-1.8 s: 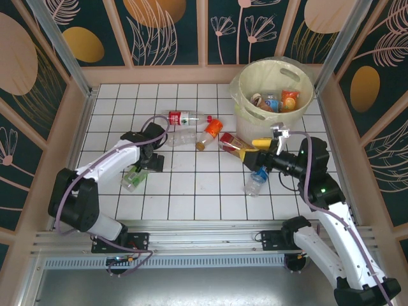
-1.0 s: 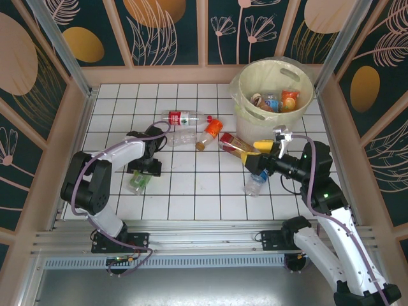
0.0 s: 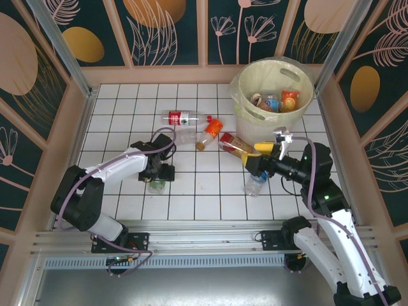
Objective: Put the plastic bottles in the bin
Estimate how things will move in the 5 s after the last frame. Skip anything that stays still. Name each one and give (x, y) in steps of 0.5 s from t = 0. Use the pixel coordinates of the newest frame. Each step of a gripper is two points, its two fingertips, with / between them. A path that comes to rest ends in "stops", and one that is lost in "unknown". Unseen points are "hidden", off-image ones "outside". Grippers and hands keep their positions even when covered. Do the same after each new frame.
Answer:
green-label plastic bottle: (159, 175) (163, 171) (172, 166) (201, 155) (217, 149) (218, 146) (223, 135) (228, 125) (248, 102) (271, 78) (269, 83)
robot's left gripper: (149, 177)/(168, 178) (149, 187)/(165, 188) (169, 173)/(180, 173) (201, 163)/(210, 167) (209, 165)/(216, 171) (209, 164)/(216, 170) (209, 163)/(216, 170) (199, 147)/(212, 161) (191, 137)/(205, 156) (190, 135)/(207, 150) (190, 139)/(208, 152)
robot's right gripper: (242, 155)/(254, 146) (241, 157)/(252, 149) (239, 153)/(248, 149) (223, 142)/(231, 141) (217, 130)/(225, 129) (217, 128)/(222, 128) (216, 128)/(220, 127) (224, 111)/(229, 110) (274, 65)/(282, 65) (281, 52)/(288, 53) (280, 58)/(286, 61)

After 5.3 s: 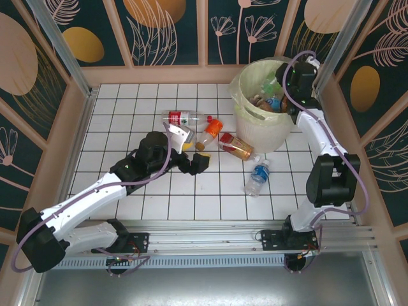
blue-label water bottle: (258, 178) (258, 178) (258, 178) (258, 178) (258, 178) (258, 178) (269, 166) (294, 138) (313, 103) (302, 87) (294, 88)
robot's left gripper: (193, 144)/(210, 156) (195, 144)/(211, 156) (202, 153)/(218, 165) (211, 157)/(223, 174) (211, 159)/(221, 179) (211, 159)/(221, 179) (210, 159)/(220, 179) (210, 153)/(220, 174) (211, 150)/(221, 171) (207, 149)/(219, 169) (203, 148)/(216, 167)
robot's right gripper: (285, 67)/(293, 73) (297, 61)/(307, 68) (291, 81)/(305, 86) (275, 139)/(288, 146) (256, 167)/(270, 176) (254, 173)/(267, 182) (256, 172)/(266, 179) (282, 148)/(293, 156) (309, 102)/(323, 110) (297, 63)/(312, 67) (291, 79)/(305, 84)

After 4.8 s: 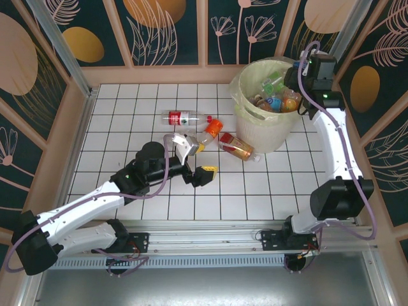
green-label plastic bottle: (280, 80) (277, 81) (273, 81) stops
blue-label water bottle: (295, 85) (288, 95) (279, 103) stops
clear unlabelled bottle: (179, 138) (179, 138) (179, 138) (179, 138) (179, 138) (179, 138) (179, 138) (181, 139) (190, 140) (200, 140) (211, 141)
robot's left gripper: (205, 148)/(217, 168) (201, 147)/(215, 165) (199, 143)/(215, 160) (192, 134)/(211, 147) (177, 126)/(196, 140) (168, 125)/(183, 141) (167, 134)/(180, 147) (172, 140)/(183, 150) (178, 148)/(186, 152) (195, 151)/(202, 155) (209, 156)/(215, 160)
robot's right gripper: (292, 74)/(306, 78) (288, 82)/(305, 87) (293, 74)/(312, 80) (277, 101)/(295, 102) (251, 143)/(263, 139) (249, 150)/(260, 146) (249, 152)/(260, 148) (248, 153)/(259, 150) (247, 154)/(257, 152) (233, 152)/(242, 152) (210, 145)/(221, 145)

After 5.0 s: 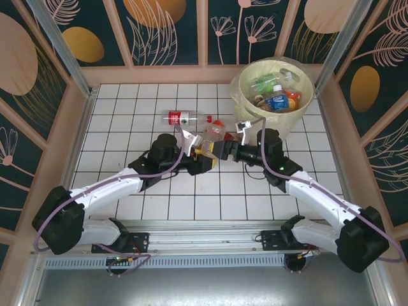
clear unlabelled bottle: (211, 141) (222, 132) (234, 122) (252, 105) (288, 69) (296, 81) (295, 86) stops
robot's left gripper: (209, 156)/(215, 160) (211, 157)/(217, 161) (208, 149)/(220, 161) (201, 135)/(213, 151) (195, 133)/(208, 149) (191, 134)/(206, 149) (192, 134)/(206, 150) (191, 137)/(207, 152) (193, 142)/(210, 156) (203, 142)/(220, 153) (199, 140)/(214, 151)
robot's right gripper: (210, 145)/(221, 145) (208, 138)/(215, 137) (213, 134)/(220, 132) (247, 93)/(259, 90) (283, 57)/(298, 58) (295, 62)/(310, 62) (285, 75)/(306, 71) (281, 68)/(305, 66) (277, 86)/(300, 85) (262, 136)/(278, 134) (257, 149)/(271, 148)

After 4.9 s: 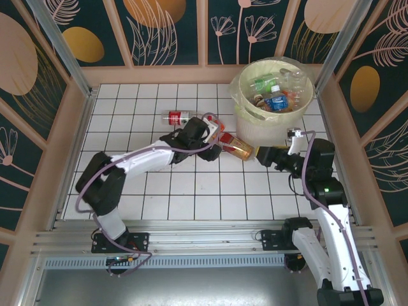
orange-label bottle: (210, 134) (210, 135) (209, 136) (208, 138) (212, 141) (215, 146) (219, 141) (237, 114) (266, 78) (273, 84) (267, 92)
robot's left gripper: (201, 139)/(217, 149) (192, 137)/(206, 146) (199, 143)/(206, 149) (196, 149)/(202, 153) (203, 155)/(209, 158) (208, 161)/(213, 164) (208, 159)/(218, 166) (203, 145)/(216, 158) (203, 145)/(216, 158) (203, 143)/(217, 156) (205, 142)/(220, 155)
robot's right gripper: (257, 148)/(272, 148) (256, 151)/(270, 151) (256, 151)/(269, 151) (254, 150)/(266, 152) (229, 151)/(239, 153) (212, 141)/(223, 145) (212, 138)/(220, 140) (231, 107)/(240, 107) (258, 70)/(271, 71) (268, 76)/(283, 76) (261, 83)/(281, 80)

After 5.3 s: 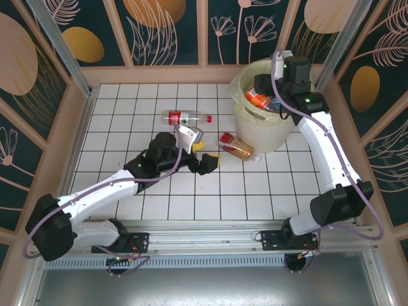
red-and-gold label bottle: (238, 147) (238, 147) (238, 147) (238, 147) (238, 147) (236, 143) (231, 144) (226, 145) (221, 146) (217, 138) (212, 130)
robot's left gripper: (205, 144)/(220, 157) (205, 147)/(221, 159) (201, 146)/(215, 161) (197, 148)/(211, 162) (197, 149)/(212, 164) (196, 151)/(211, 166) (195, 151)/(210, 165) (194, 151)/(209, 166) (193, 152)/(208, 167) (193, 151)/(207, 166) (191, 148)/(205, 164)
robot's right gripper: (260, 79)/(280, 77) (261, 102)/(279, 99) (241, 150)/(256, 148) (237, 154)/(254, 151) (235, 152)/(253, 148) (231, 149)/(248, 145) (222, 151)/(238, 146) (214, 142)/(231, 138) (213, 147)/(229, 143) (213, 147)/(225, 143) (205, 132)/(218, 127)

